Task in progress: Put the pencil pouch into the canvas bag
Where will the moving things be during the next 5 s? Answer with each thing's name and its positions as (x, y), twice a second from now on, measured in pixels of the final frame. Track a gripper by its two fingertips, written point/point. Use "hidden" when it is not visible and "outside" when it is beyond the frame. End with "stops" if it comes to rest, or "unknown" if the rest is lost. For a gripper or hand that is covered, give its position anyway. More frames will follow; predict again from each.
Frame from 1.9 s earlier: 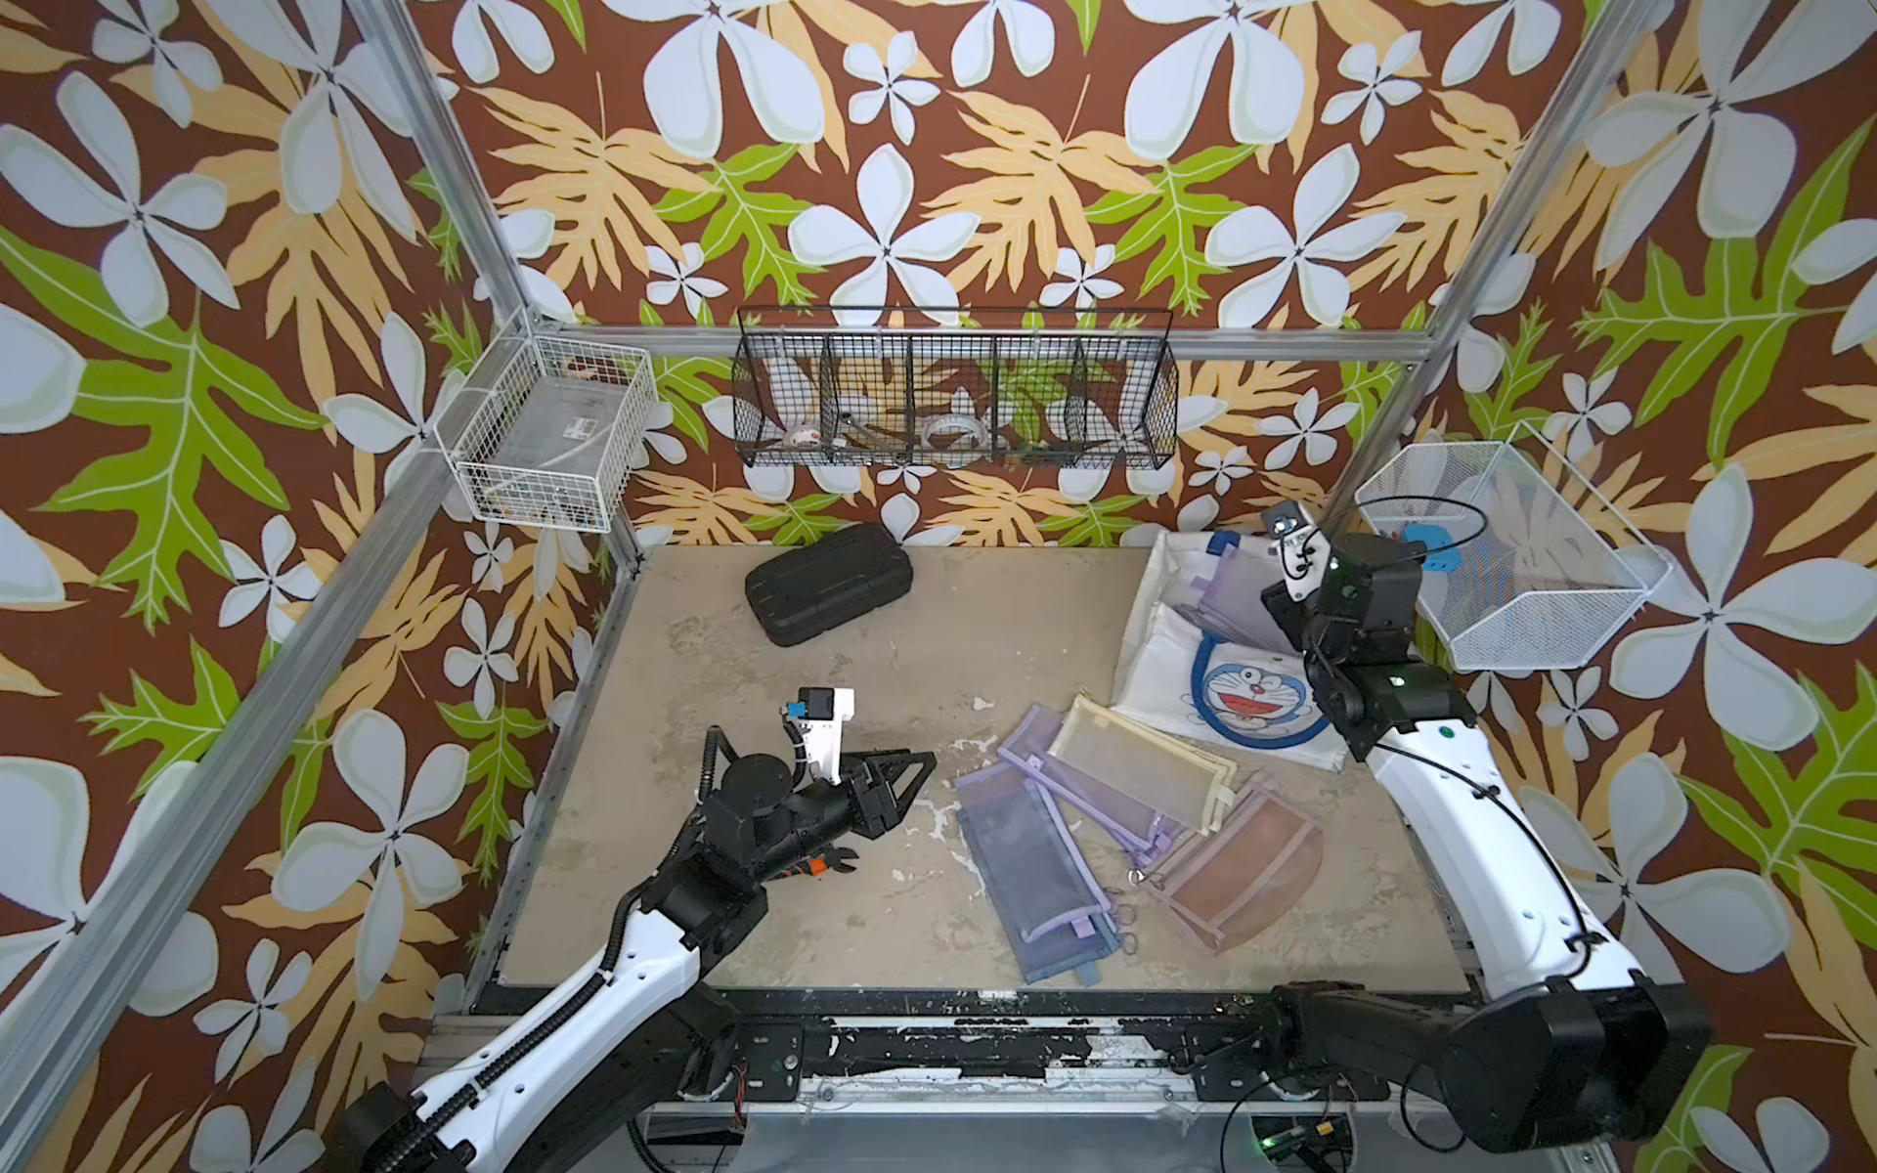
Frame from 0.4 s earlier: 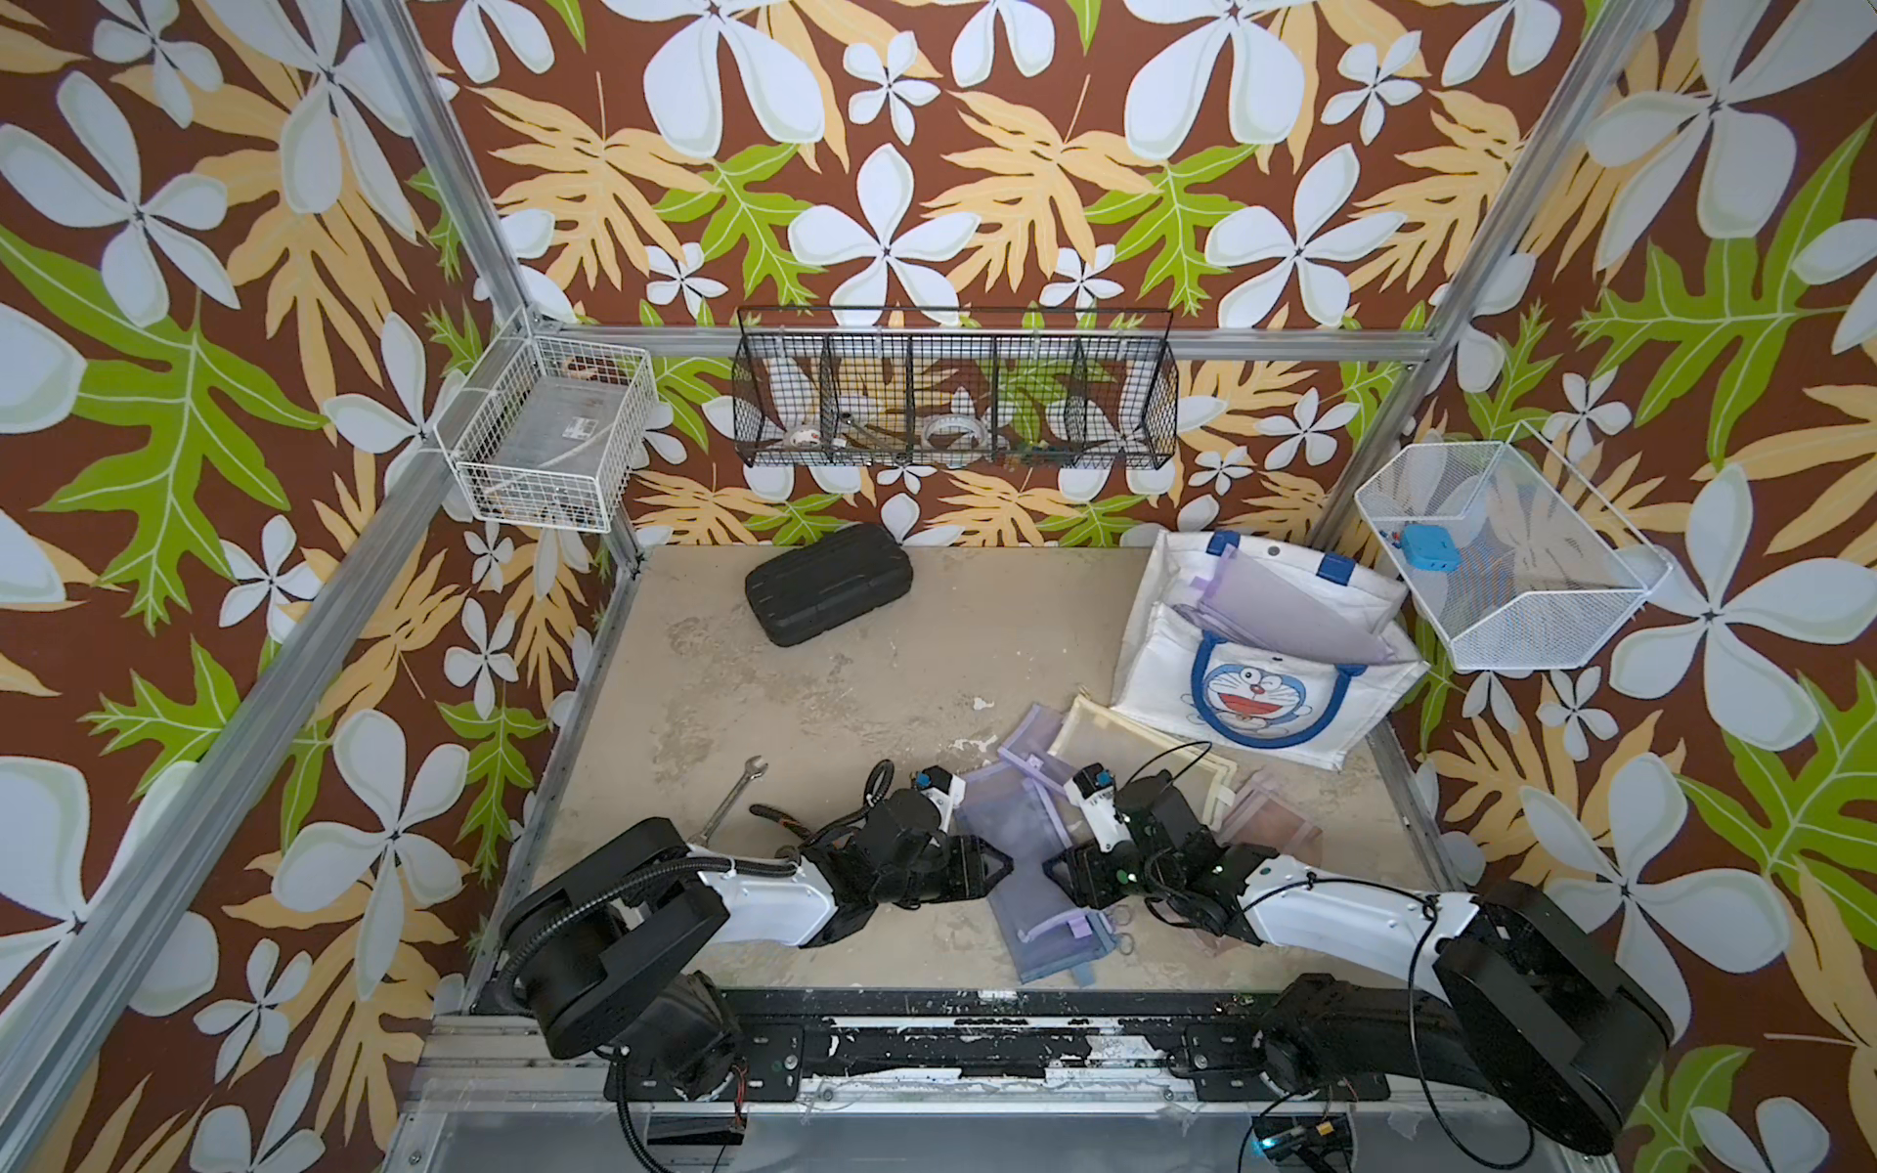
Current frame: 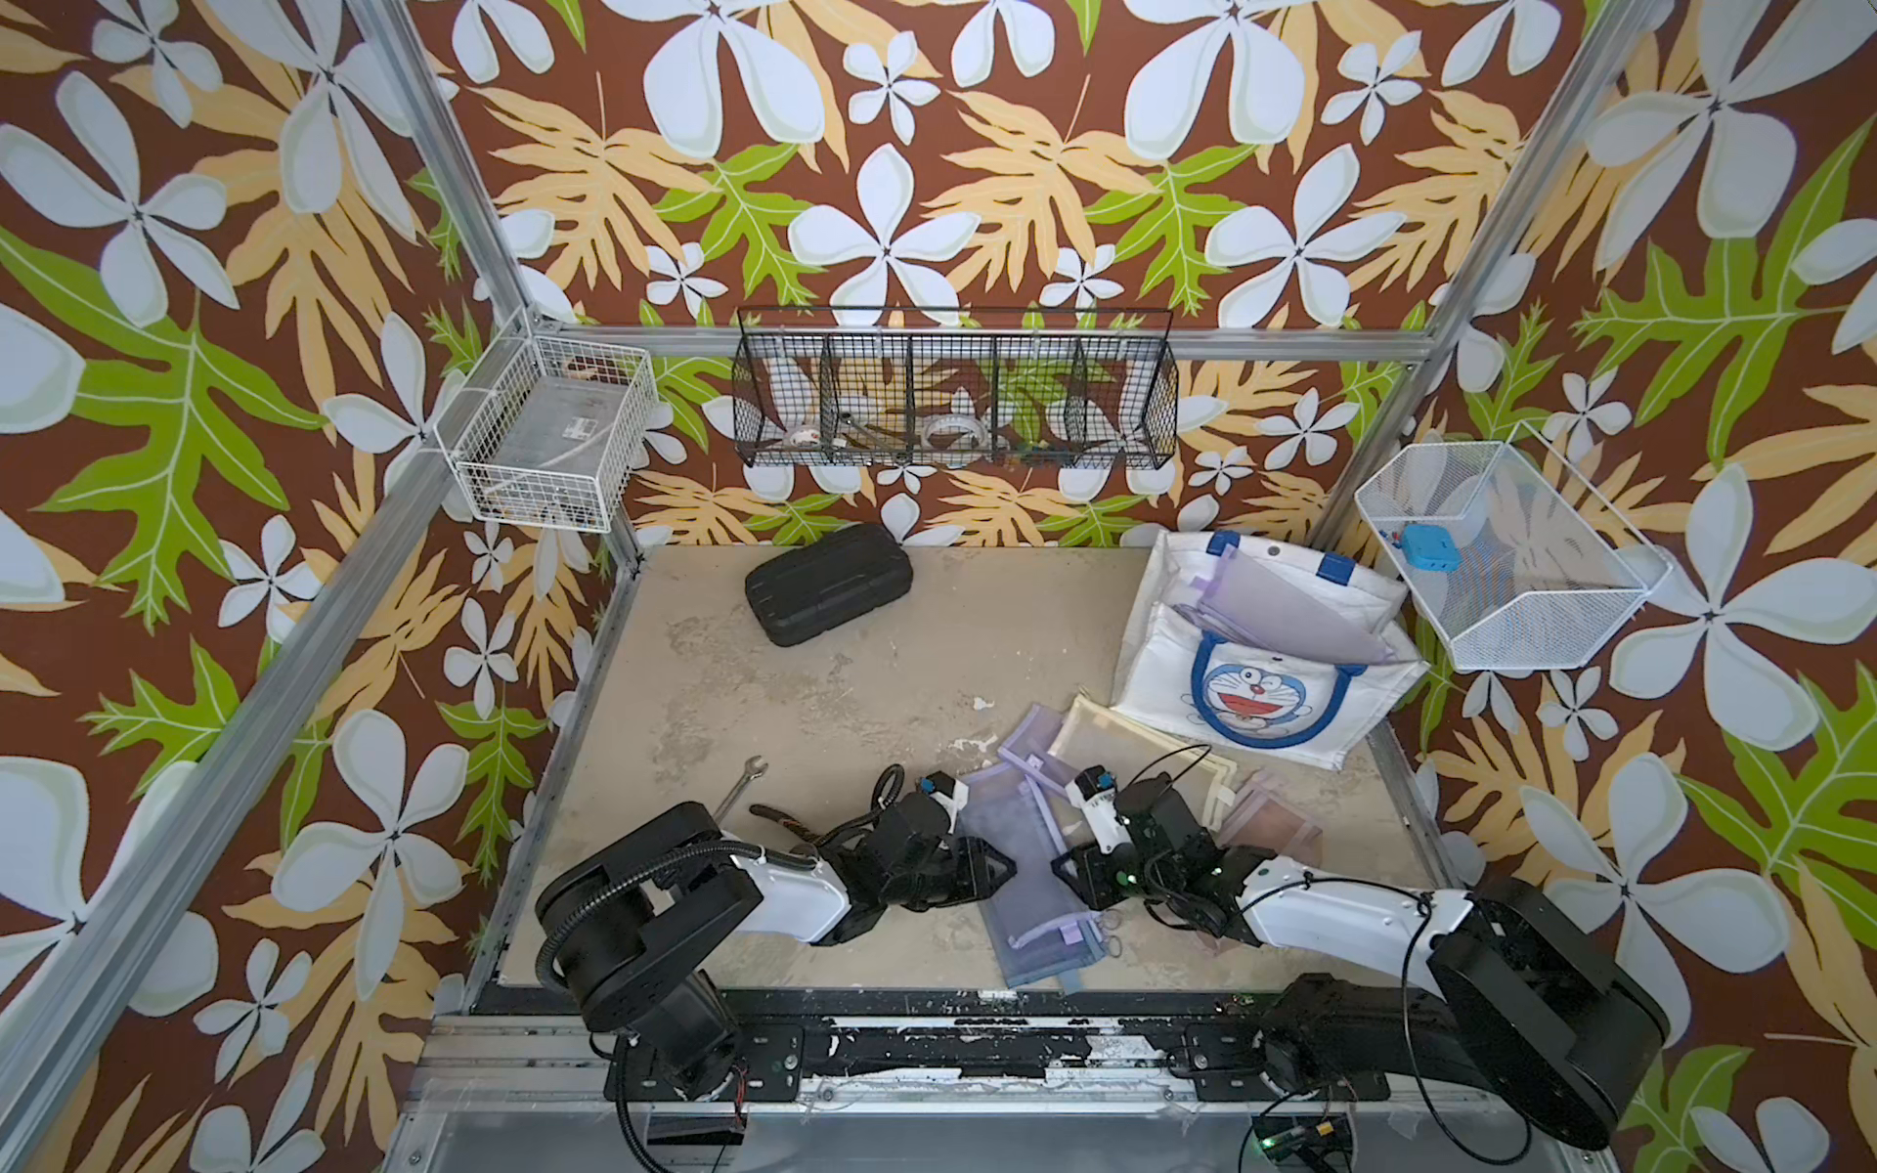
purple mesh pouch: (1024, 856) (1019, 828) (1015, 801) (1041, 655) (1144, 560) (1229, 498) (1247, 566) (1258, 575) (1258, 604) (1279, 610) (1279, 610)
robot's left gripper: (994, 875)/(1015, 870) (973, 884)/(995, 879) (965, 830)/(992, 830) (914, 796)/(945, 794) (961, 792)/(986, 795) (972, 796)/(991, 799) (968, 790)/(985, 792) (964, 791)/(981, 792) (963, 789)/(979, 790) (940, 799)/(969, 799) (938, 887)/(972, 885)
robot's right gripper: (1053, 869)/(1071, 862) (1064, 856)/(1065, 855) (1065, 821)/(1066, 820) (1095, 644)/(1098, 641) (1219, 509)/(1222, 507) (1290, 541)/(1293, 539) (1303, 607)/(1306, 605) (1326, 609)/(1328, 607) (1322, 616)/(1353, 589) (1243, 572)/(1296, 553) (1033, 828)/(1075, 810)

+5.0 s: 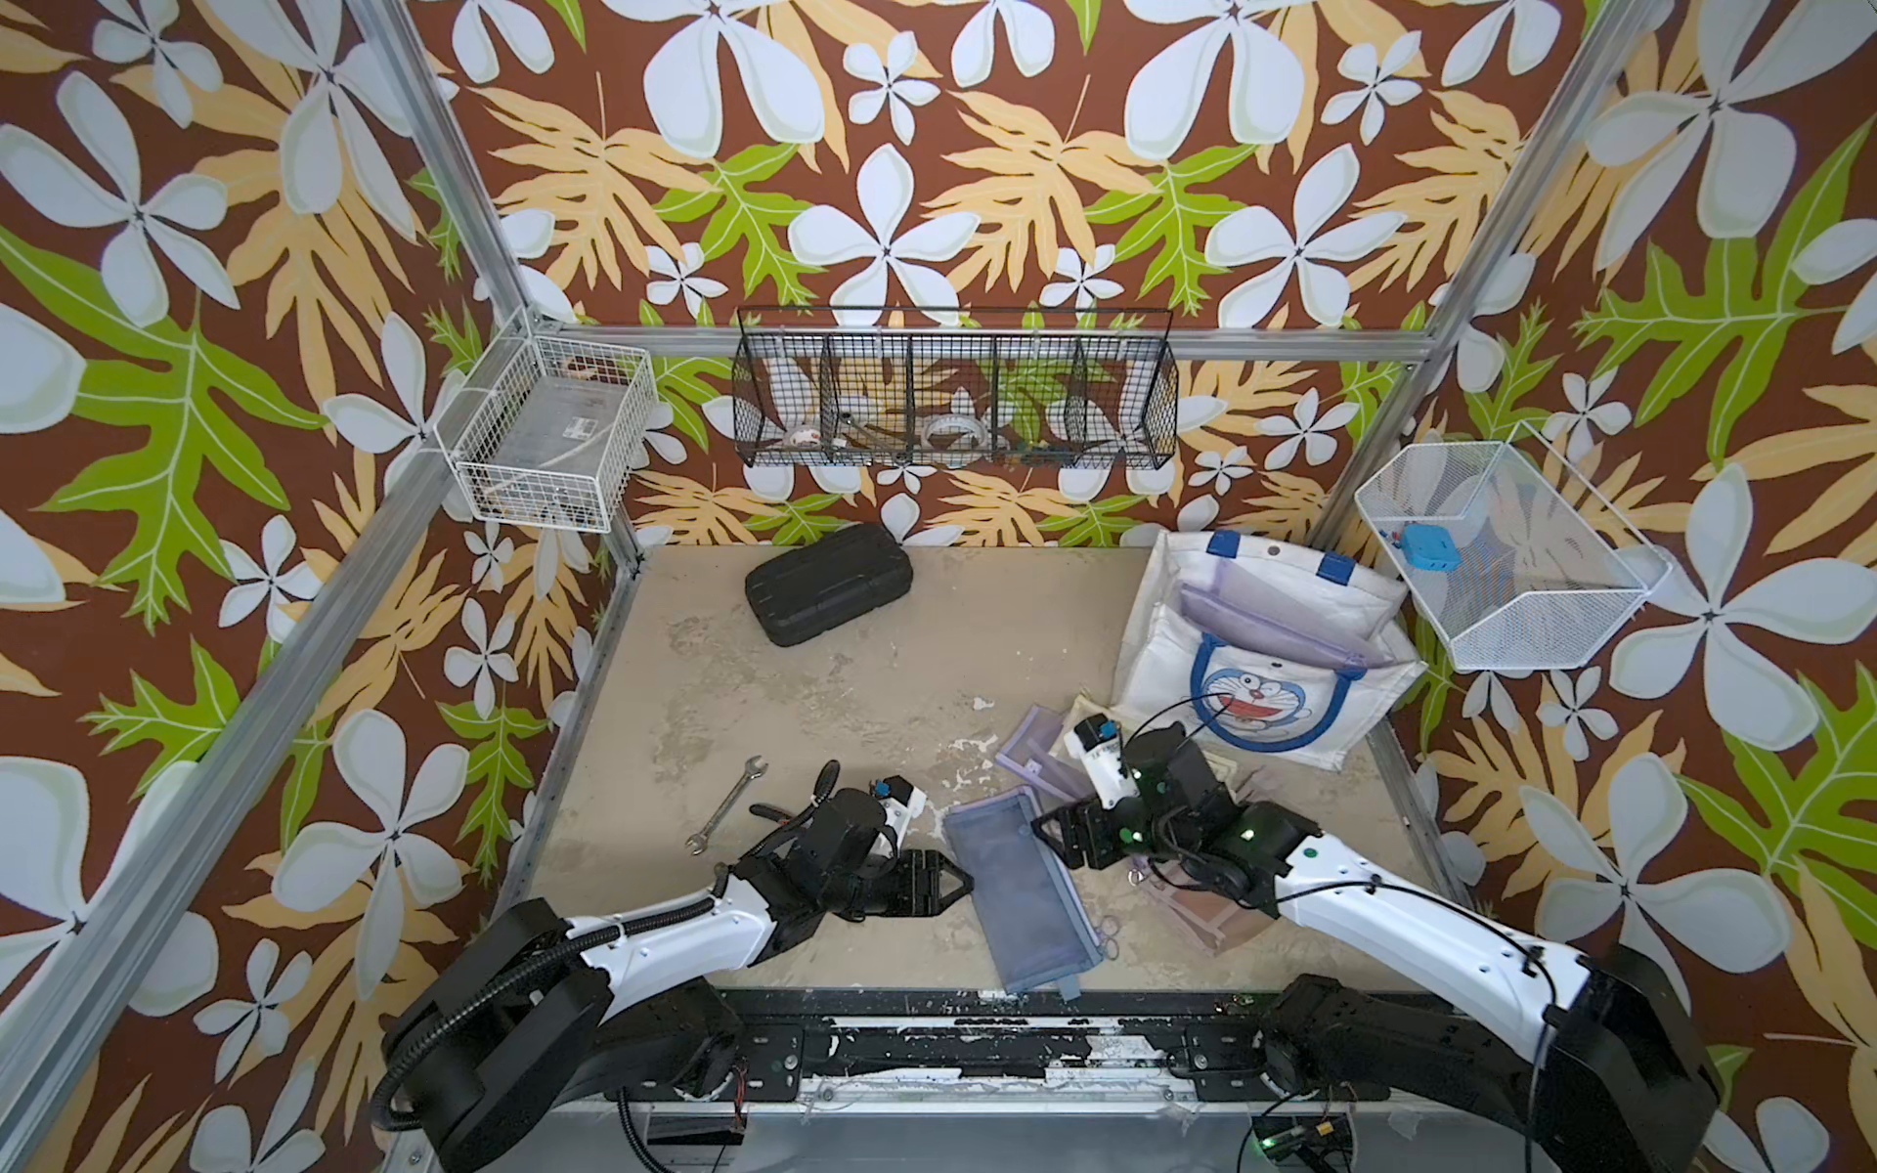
blue mesh pouch: (1024, 891) (1024, 891) (1007, 842) (994, 755) (1023, 761) (1047, 781) (1102, 675) (1228, 522) (1248, 591) (1249, 602) (1247, 608)
robot's left gripper: (938, 887)/(972, 885) (970, 892)/(991, 887) (988, 845)/(991, 845) (973, 750)/(975, 751) (979, 769)/(981, 772) (1001, 796)/(1002, 800) (917, 698)/(980, 744) (902, 723)/(958, 747) (922, 728)/(968, 757) stops
robot's right gripper: (1033, 828)/(1075, 810) (1034, 892)/(1068, 882) (1035, 876)/(1073, 862) (1028, 830)/(1063, 789) (1056, 794)/(1075, 739) (1067, 800)/(1068, 784) (1105, 669)/(1107, 667) (1255, 518)/(1258, 516) (1290, 573)/(1292, 571) (1273, 593)/(1296, 575) (1291, 589)/(1294, 587)

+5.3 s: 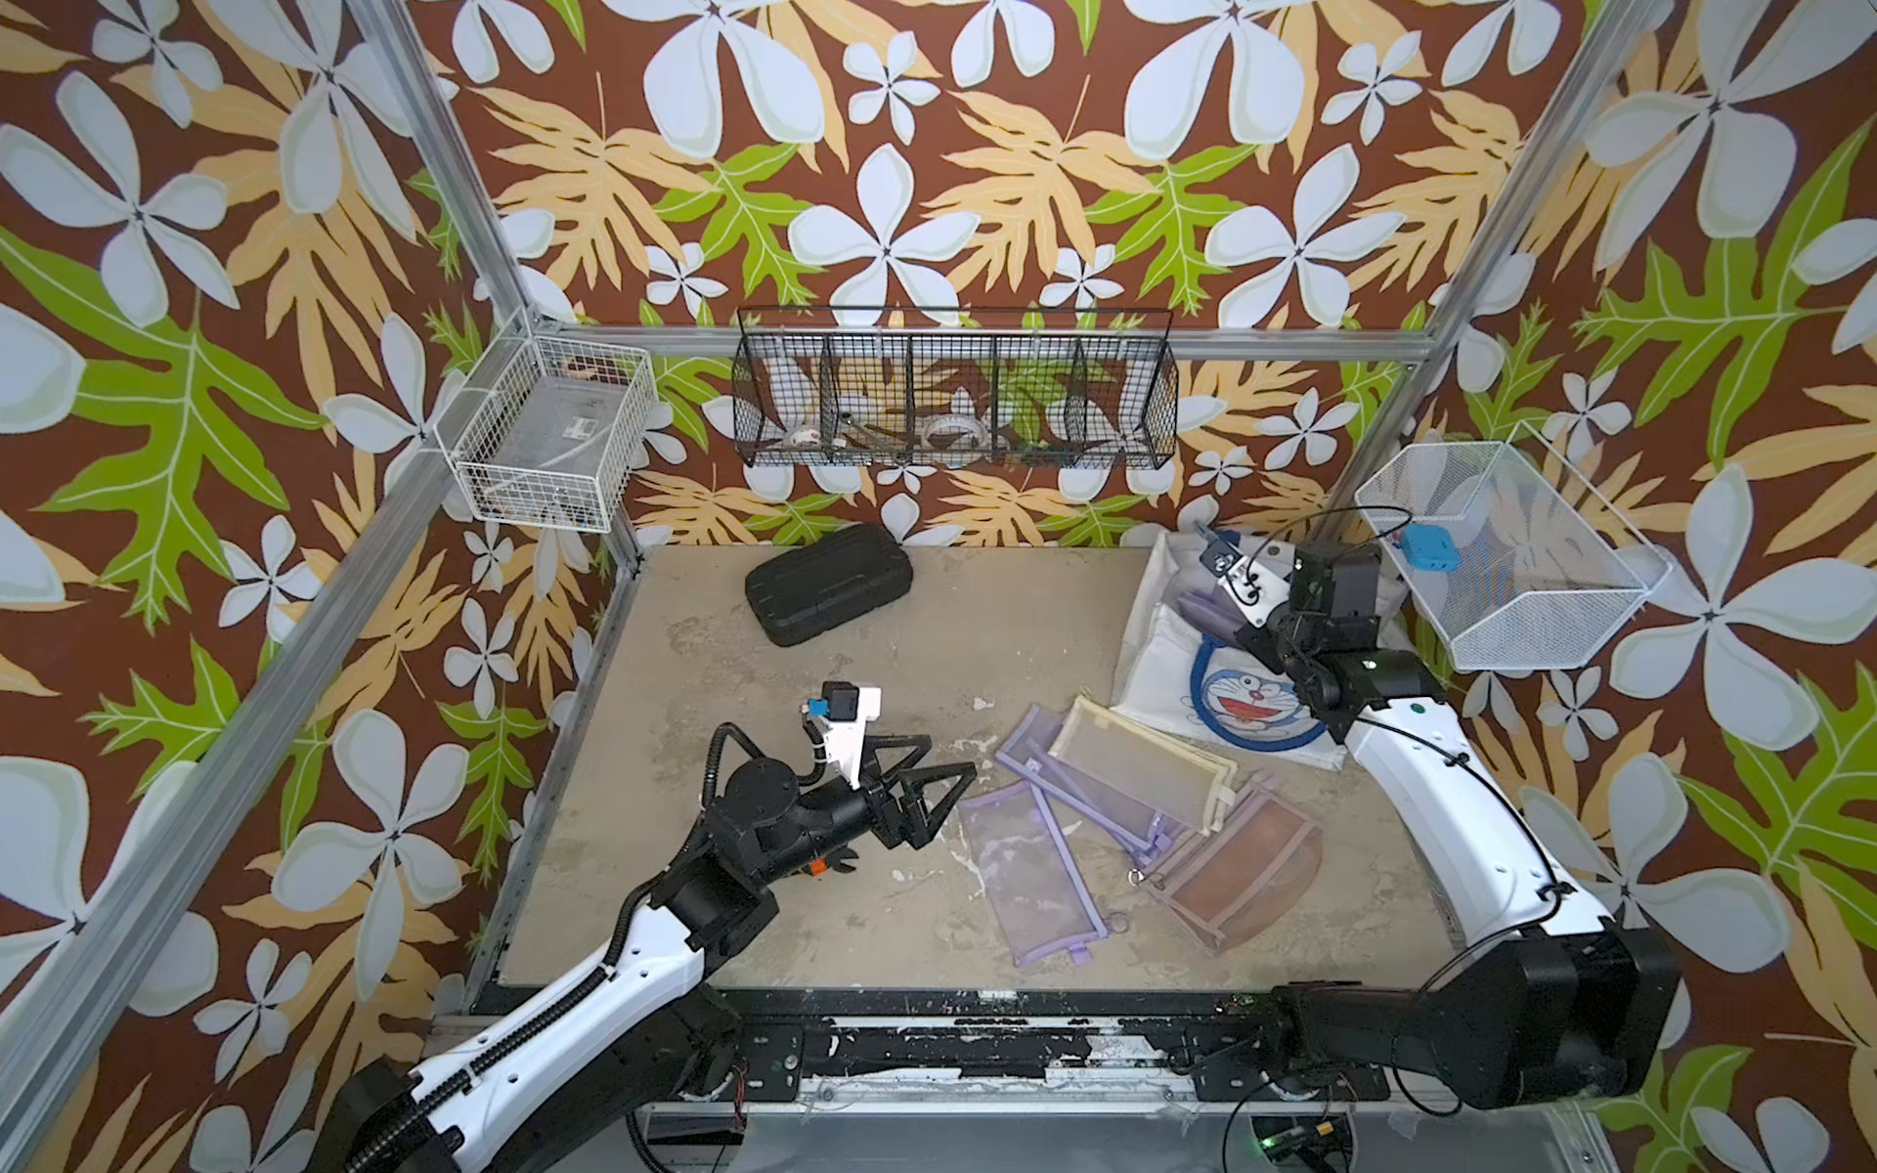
purple mesh pouch: (1032, 874) (1032, 874) (1032, 874) (1032, 874) (1032, 874) (1025, 870) (1008, 863) (996, 821) (994, 784) (1022, 781) (1093, 630)
robot's left gripper: (930, 740)/(972, 768) (930, 740)/(972, 768) (931, 741)/(974, 763) (923, 822)/(972, 827) (938, 881)/(984, 879) (967, 871)/(1003, 863) (995, 861)/(1018, 853) (988, 844)/(990, 843) (997, 783)/(999, 785) (1018, 822)/(1019, 824) (921, 716)/(972, 734)
robot's right gripper: (1272, 597)/(1276, 593) (1301, 594)/(1338, 570) (1305, 552)/(1344, 533) (1092, 694)/(1118, 678) (1041, 857)/(1071, 847) (1047, 869)/(1075, 865) (1031, 877)/(1051, 873) (1036, 864)/(1058, 858) (1031, 802)/(1044, 779) (1045, 794)/(1045, 791) (1108, 611)/(1111, 609)

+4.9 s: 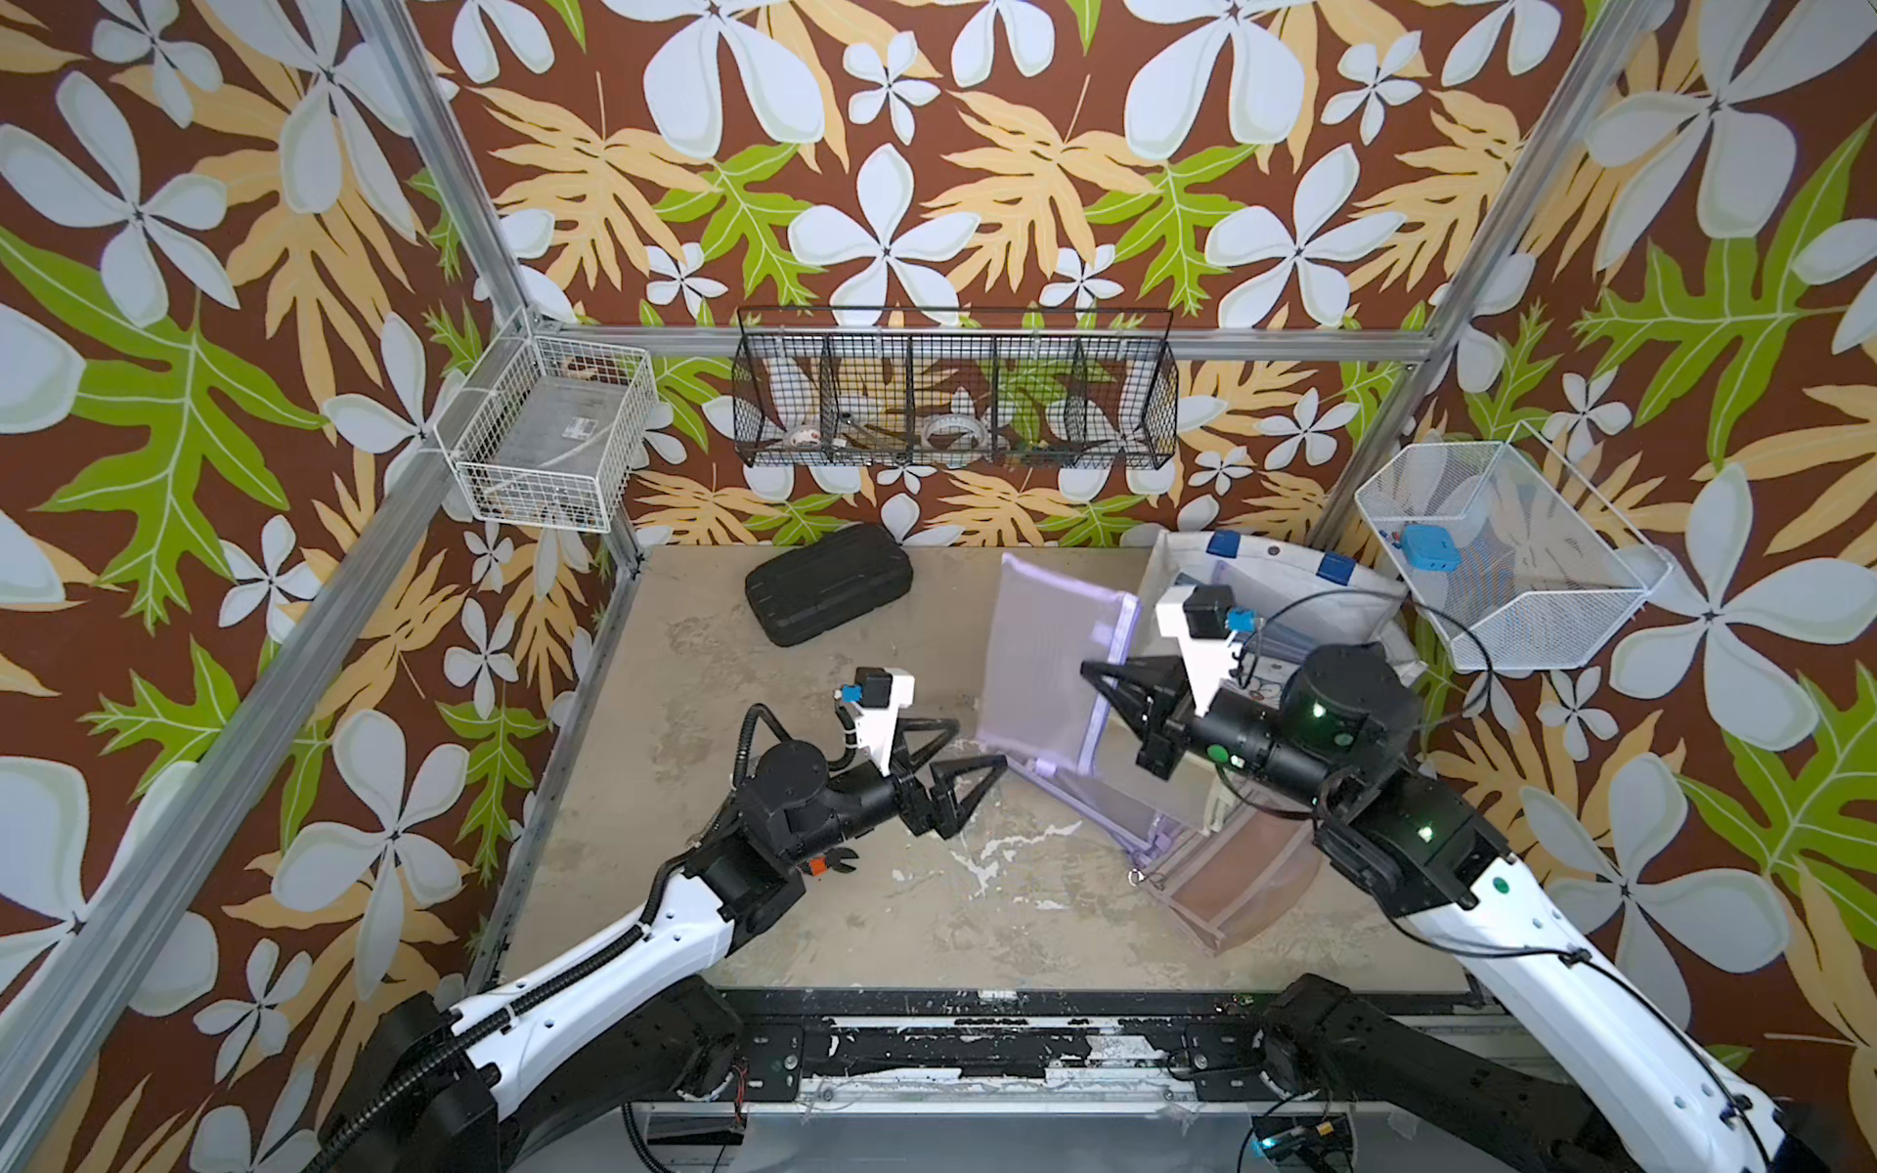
purple mesh pouch: (1053, 666) (1255, 487) (1267, 584) (1264, 602) stops
cream mesh pouch: (1135, 765) (1135, 765) (1135, 765) (1135, 765) (1135, 765) (1135, 765) (1135, 765) (1136, 765) (1125, 755) (1081, 718) (1047, 703)
robot's left gripper: (957, 724)/(1002, 759) (915, 740)/(957, 754) (925, 757)/(958, 776) (925, 764)/(957, 782) (927, 760)/(961, 773) (958, 796)/(1001, 787) (1037, 769)/(1071, 755) (1055, 757)/(1079, 746) (1062, 755)/(1065, 754) (1024, 711)/(1027, 711) (992, 711)/(994, 715)
robot's right gripper: (1083, 665)/(1085, 663) (1270, 492)/(1274, 491) (1303, 585)/(1306, 583) (1263, 601)/(1284, 584) (1276, 564)/(1316, 539) (1151, 655)/(1211, 628) (1129, 729)/(1187, 706) (1134, 742)/(1205, 717) (1136, 745)/(1208, 719) (1111, 737)/(1177, 711) (1082, 739)/(1127, 686)

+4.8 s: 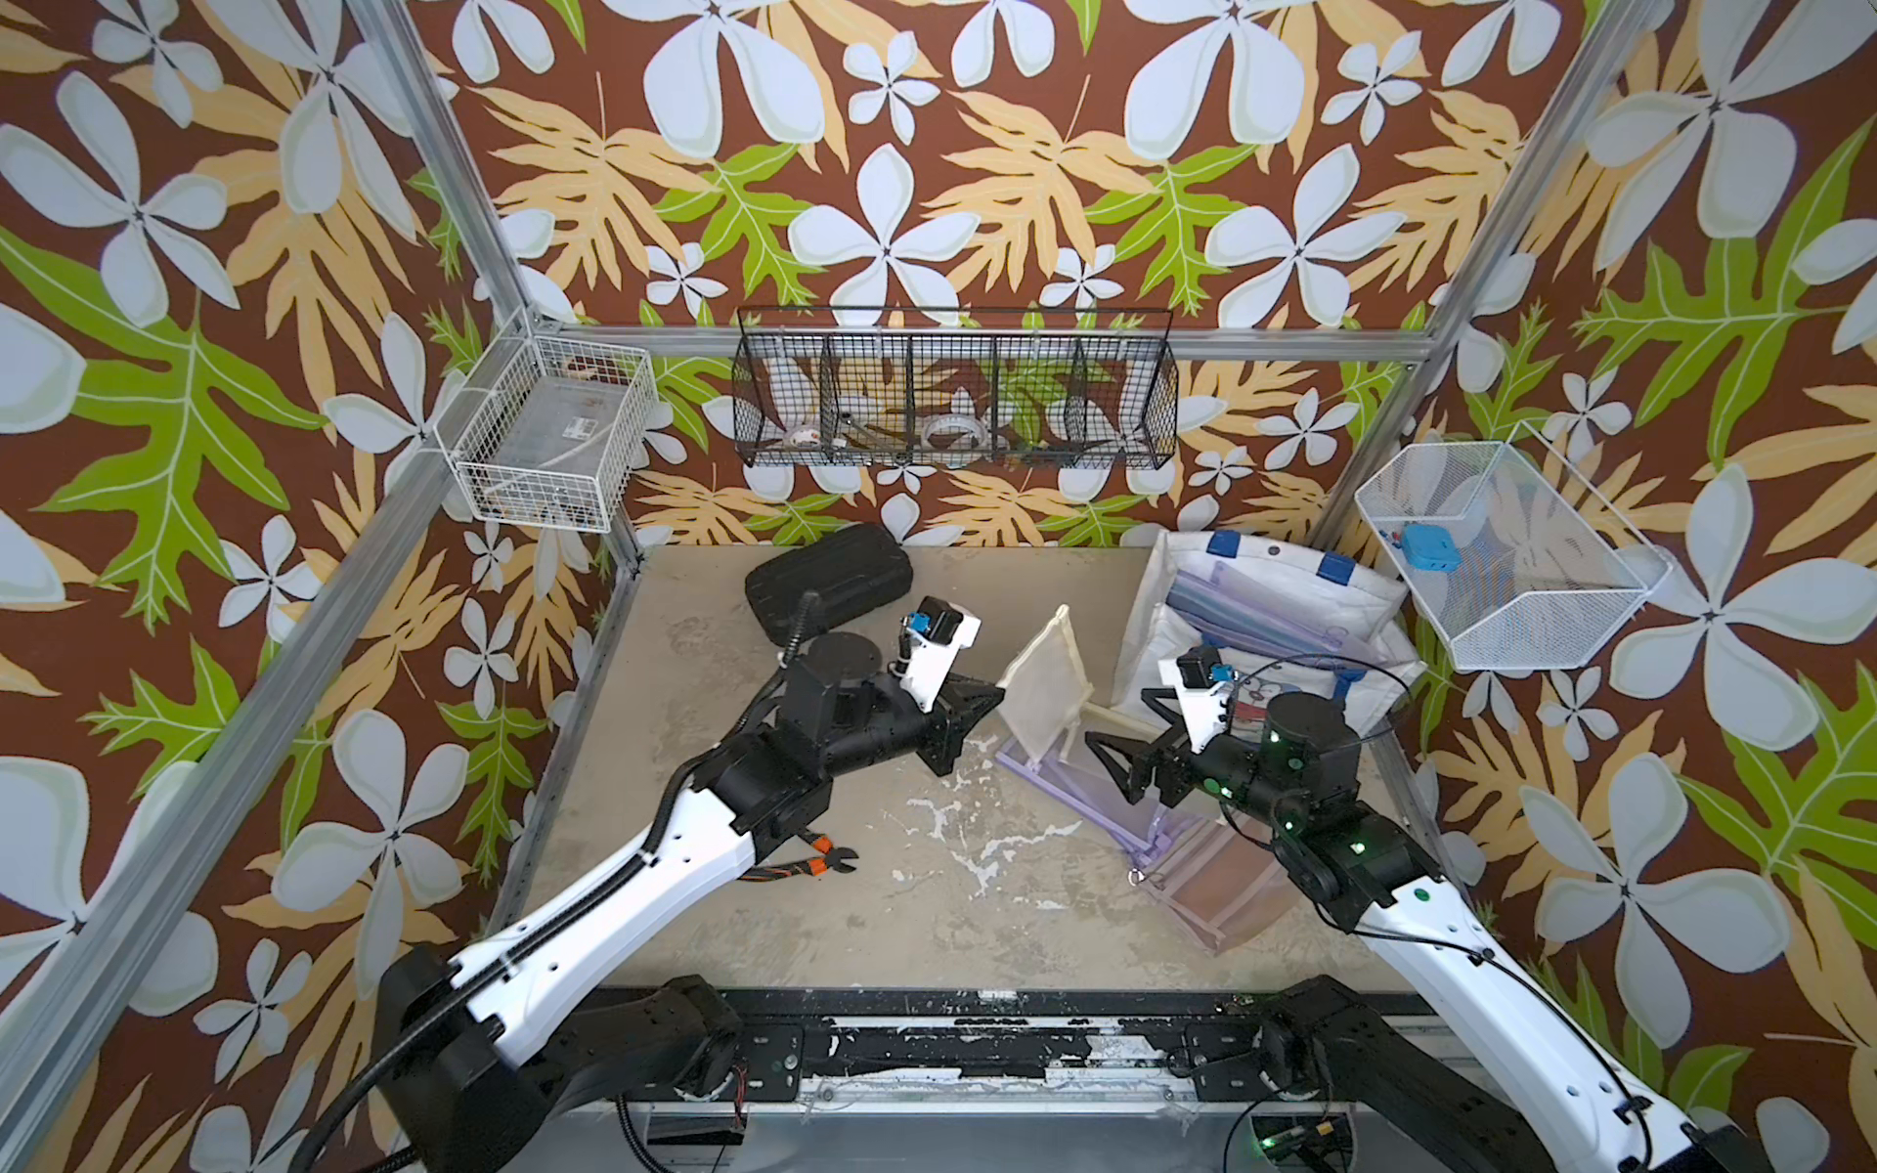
cream mesh pouch: (1044, 686) (1051, 729) (1066, 736) (1117, 628) (1171, 614) (1225, 601) (1248, 602) (1251, 606) (1247, 601) (1244, 601) (1257, 612)
robot's left gripper: (1002, 694)/(1004, 696) (990, 739)/(992, 743) (981, 725)/(983, 729) (894, 674)/(965, 710) (917, 714)/(975, 738) stops
robot's right gripper: (1087, 736)/(1140, 695) (1093, 758)/(1127, 689) (1074, 755)/(1075, 750) (1134, 593)/(1137, 591) (1230, 526)/(1233, 524) (1262, 593)/(1265, 590) (1245, 605)/(1247, 603) (1242, 614)/(1244, 612) (1236, 595)/(1240, 590) (1233, 594)/(1246, 579) (1264, 547)/(1289, 534)

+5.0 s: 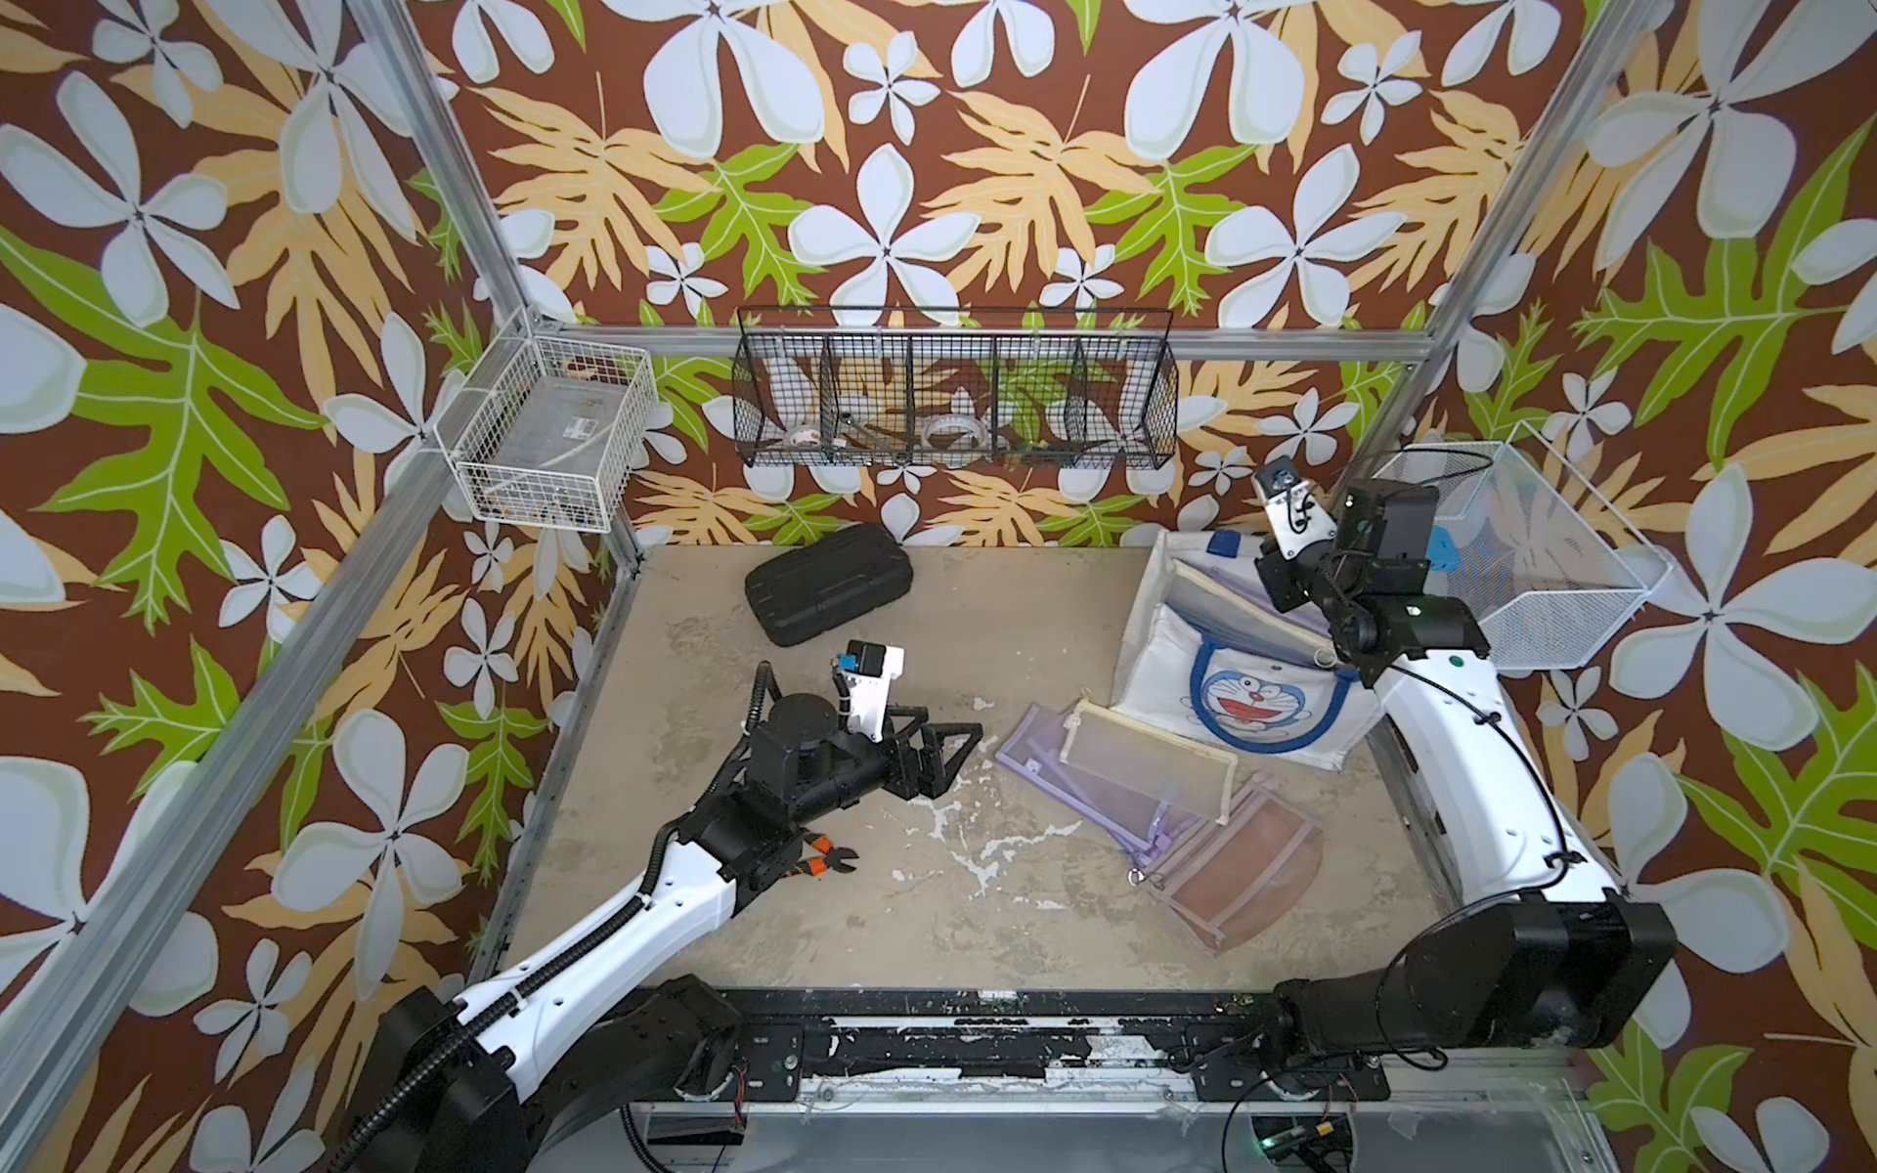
small purple mesh pouch: (1085, 780) (1085, 780) (1085, 780) (1085, 780) (1072, 780) (1013, 741) (1024, 727) (1041, 774) (1065, 744) (1154, 563) (1252, 522)
robot's left gripper: (928, 713)/(979, 730) (960, 801)/(1002, 795) (1005, 797)/(1033, 779) (1019, 777)/(1034, 762) (1016, 777)/(1018, 775) (984, 727)/(987, 727) (974, 723)/(976, 727) (980, 766)/(981, 771) (969, 724)/(991, 769) (920, 706)/(980, 737) (937, 726)/(987, 756)
robot's right gripper: (1266, 541)/(1291, 529) (1111, 710)/(1143, 695) (1104, 763)/(1146, 747) (1105, 773)/(1148, 757) (1110, 775)/(1152, 760) (1083, 761)/(1122, 741) (1056, 763)/(1081, 720) (1060, 771)/(1073, 729) (1096, 735)/(1098, 731) (1191, 548)/(1195, 545) (1274, 537)/(1277, 534)

